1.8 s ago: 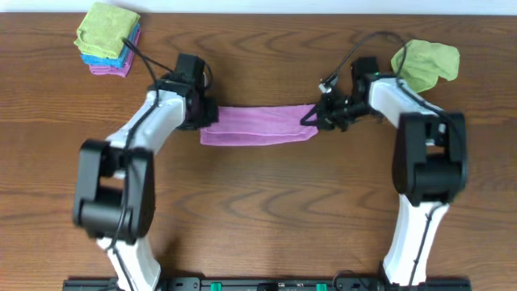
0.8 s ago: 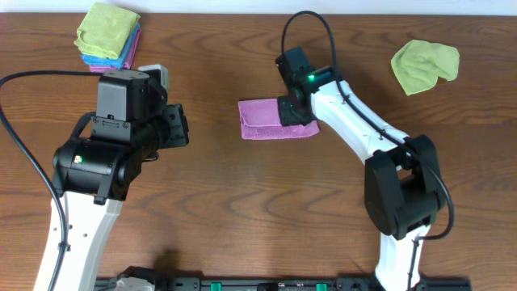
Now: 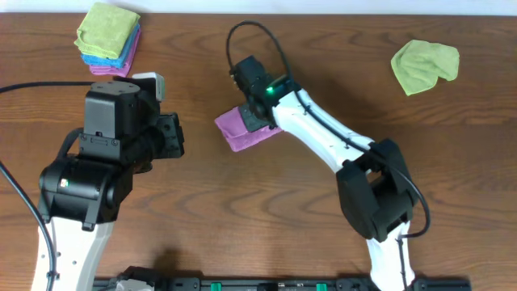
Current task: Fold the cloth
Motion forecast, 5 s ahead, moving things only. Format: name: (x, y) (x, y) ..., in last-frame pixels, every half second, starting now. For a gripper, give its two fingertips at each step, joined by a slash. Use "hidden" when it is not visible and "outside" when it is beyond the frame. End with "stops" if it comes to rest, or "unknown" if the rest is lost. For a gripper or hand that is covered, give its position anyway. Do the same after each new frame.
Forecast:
purple cloth: (250, 124) (243, 129) (231, 131) stops
robot's left gripper: (175, 122)/(176, 122) (173, 118)/(174, 118) (168, 117)/(172, 117) (177, 124)/(181, 125) (182, 126)/(191, 129) (182, 110)/(191, 114) (145, 102)/(157, 104) (167, 118)/(187, 116) (179, 157)/(207, 141) (191, 164)/(217, 144) (196, 161)/(220, 140)
robot's right gripper: (259, 115)/(259, 115) (257, 109)/(257, 109) (228, 129)/(228, 129) (226, 145)/(226, 145) (213, 160)/(226, 138) (204, 148)/(221, 122) (264, 118)/(289, 103) (286, 88)/(307, 80) (264, 93)/(264, 93) (256, 103)/(256, 103) (254, 112)/(254, 112)

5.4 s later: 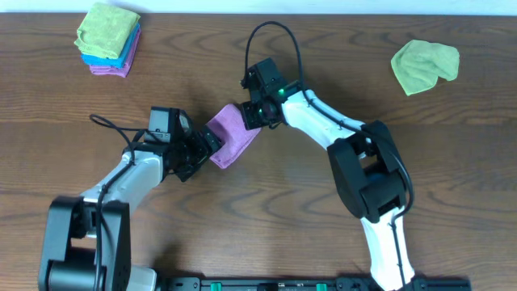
purple cloth: (230, 136) (225, 141) (207, 102) (196, 78) hidden hidden (107, 5) (105, 13) (104, 16) stops
robot's left gripper: (200, 163)/(223, 142) (207, 155)/(217, 145) (210, 132)/(211, 132) (146, 12)/(147, 11) outside outside (96, 4)/(96, 3) (88, 38)/(94, 7) (107, 58)/(113, 27) (55, 44)/(76, 11) (92, 91)/(142, 83)
robot's right gripper: (247, 120)/(247, 120) (240, 129)/(240, 129) (259, 117)/(259, 117) (285, 88)/(285, 88) (290, 95)/(290, 95) (275, 108)/(275, 108) (271, 110)/(271, 110) (270, 108)/(270, 108) (268, 105)/(268, 105) (271, 108)/(280, 105) (335, 129)/(388, 112)

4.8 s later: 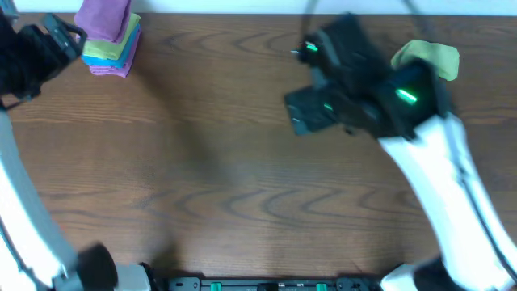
robot's left gripper: (53, 64)/(89, 38) (108, 159)/(160, 159) (112, 170)/(163, 168) (105, 186)/(156, 182) (125, 176)/(168, 173) (138, 178)/(176, 174) stops
robot's right gripper: (297, 113)/(343, 96) (358, 179)/(412, 164) (354, 187)/(405, 172) (354, 187)/(405, 172) (354, 187)/(405, 173) (354, 187)/(405, 173) (354, 187)/(405, 173) (354, 187)/(405, 173) (387, 162)/(442, 162) (369, 189)/(413, 191) (362, 194)/(404, 196)

